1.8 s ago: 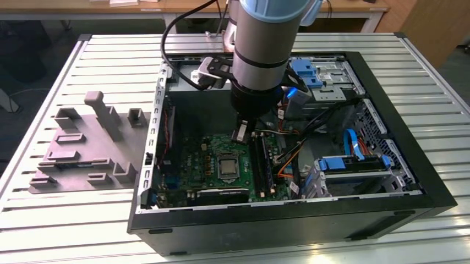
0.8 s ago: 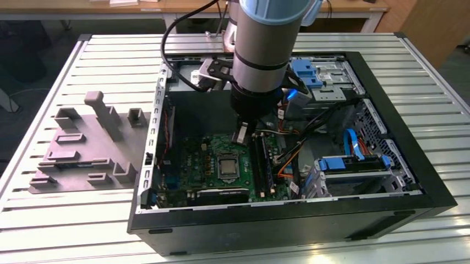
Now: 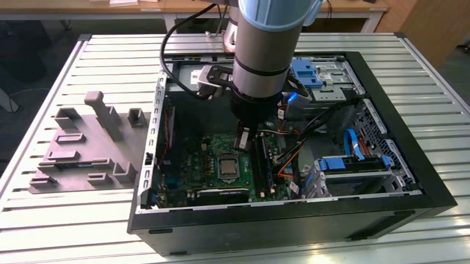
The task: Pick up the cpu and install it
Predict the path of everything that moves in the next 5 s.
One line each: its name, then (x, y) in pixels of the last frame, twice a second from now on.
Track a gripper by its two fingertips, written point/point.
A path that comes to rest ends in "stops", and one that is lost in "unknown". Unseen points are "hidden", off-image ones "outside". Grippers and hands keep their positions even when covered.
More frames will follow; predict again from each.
gripper: (246, 150)/(246, 150) (246, 151)/(246, 151) (246, 152)/(246, 153) (246, 154)/(246, 155) (246, 156)/(246, 156) (246, 157)/(246, 157) (245, 159)/(245, 159) (245, 161)/(245, 161) (245, 162)/(245, 163) (245, 165)/(245, 165) (246, 166)/(246, 167)

